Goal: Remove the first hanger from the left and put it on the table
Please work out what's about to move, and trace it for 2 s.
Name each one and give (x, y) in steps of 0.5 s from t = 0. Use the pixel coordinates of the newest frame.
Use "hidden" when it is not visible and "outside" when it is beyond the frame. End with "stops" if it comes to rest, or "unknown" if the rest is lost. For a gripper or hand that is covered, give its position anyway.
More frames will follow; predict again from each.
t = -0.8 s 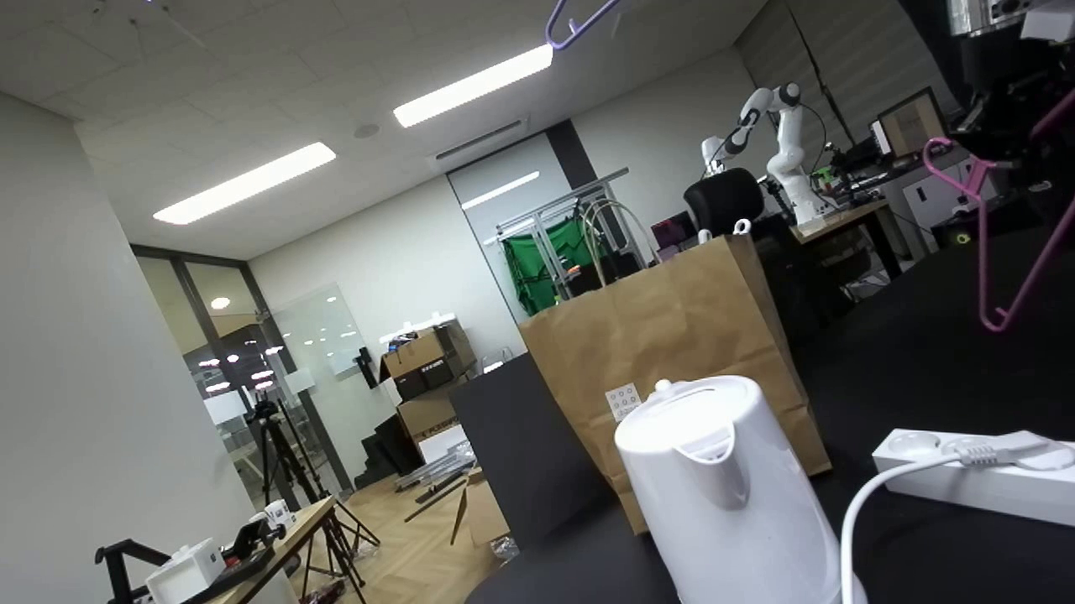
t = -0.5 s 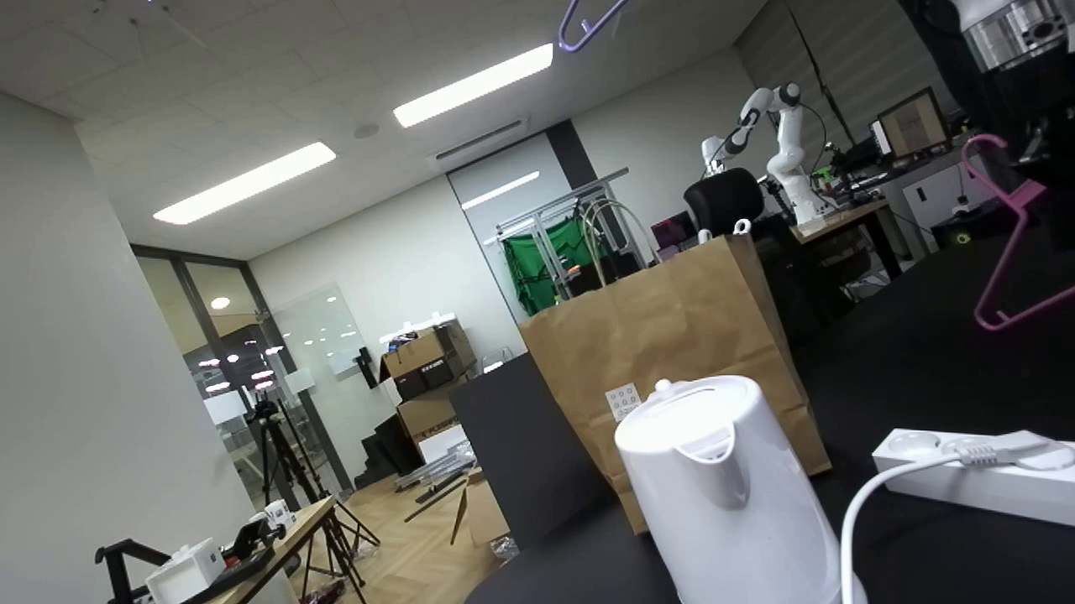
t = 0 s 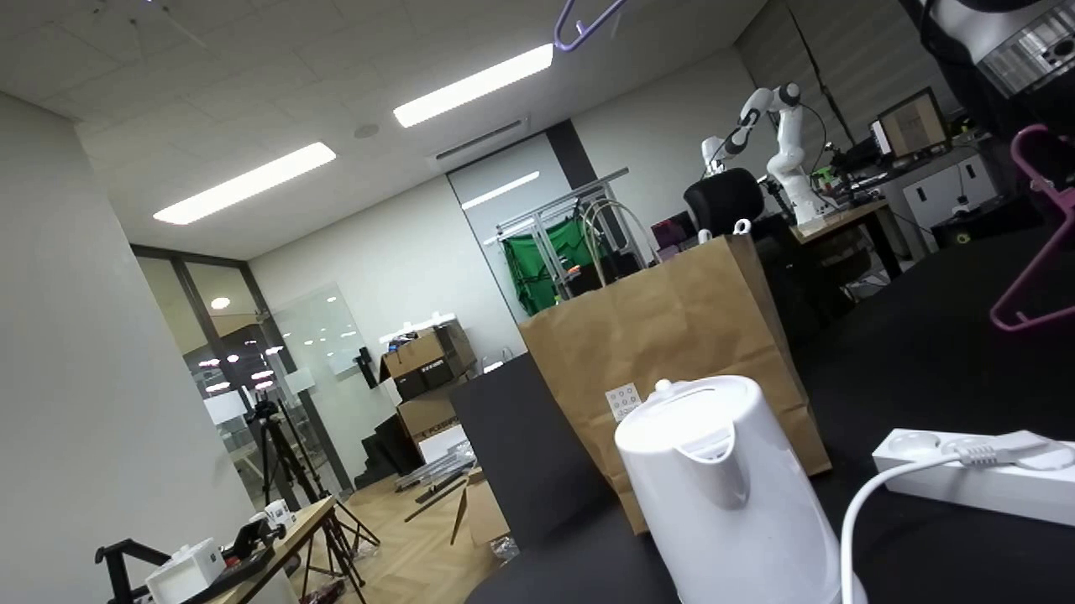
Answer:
pink plastic hanger: (1051, 262) (1050, 292) (1045, 300) (1041, 324) (1041, 324)

